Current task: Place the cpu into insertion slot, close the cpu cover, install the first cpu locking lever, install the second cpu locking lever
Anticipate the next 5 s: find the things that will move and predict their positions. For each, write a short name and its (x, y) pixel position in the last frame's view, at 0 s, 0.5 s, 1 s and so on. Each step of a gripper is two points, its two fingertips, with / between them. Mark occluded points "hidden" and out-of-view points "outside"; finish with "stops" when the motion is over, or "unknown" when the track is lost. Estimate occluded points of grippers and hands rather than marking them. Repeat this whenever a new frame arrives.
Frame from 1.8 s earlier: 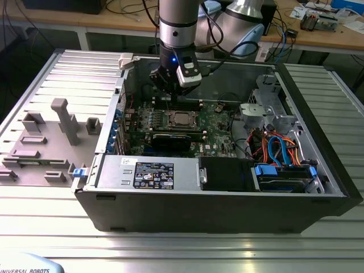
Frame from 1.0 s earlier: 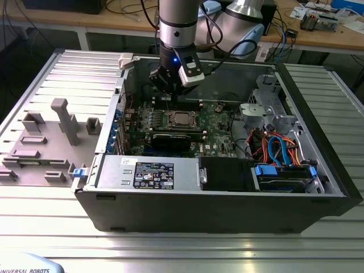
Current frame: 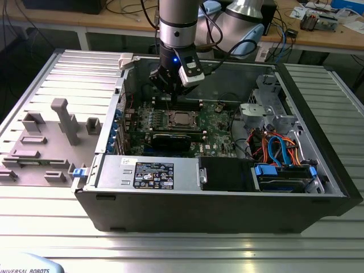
gripper: (174, 104)/(173, 104) (172, 104)/(172, 104) (170, 105)/(170, 105) (167, 105)/(167, 105) (165, 105)/(165, 105) (165, 105)/(165, 105) (165, 105)/(164, 105) (163, 105)/(163, 105) (161, 105)/(161, 105) (159, 104)/(159, 104) (158, 103)/(158, 103)

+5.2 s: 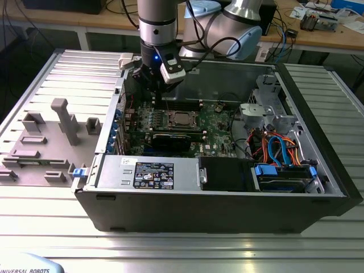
gripper: (158, 102)/(158, 102) (158, 100)/(158, 100) (159, 99)/(159, 99) (159, 98)/(159, 98) (159, 98)/(159, 98) (159, 98)/(159, 98) (159, 98)/(159, 98) (160, 97)/(160, 97) (161, 97)/(161, 97) (163, 97)/(163, 97) (166, 97)/(165, 97)

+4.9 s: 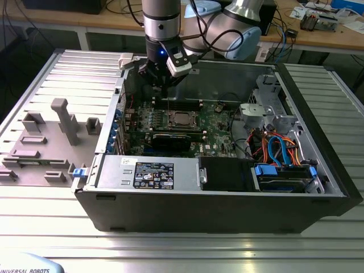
metal cpu locking lever: (168, 104) (175, 106) (180, 106) stops
gripper: (165, 97)/(165, 97) (170, 97)/(170, 97) (171, 97)/(170, 97) (171, 96)/(170, 96) (172, 97)/(172, 97) (173, 99)/(173, 99) (175, 100)/(175, 100) stops

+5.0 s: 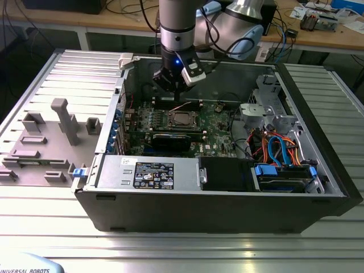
gripper: (177, 101)/(176, 101) (178, 101)/(178, 101) (180, 102)/(180, 102) (182, 102)/(182, 102) (183, 103)/(183, 103) (184, 103)/(184, 103) (184, 103)/(184, 103) (185, 104)/(184, 104) (186, 105)/(186, 105) stops

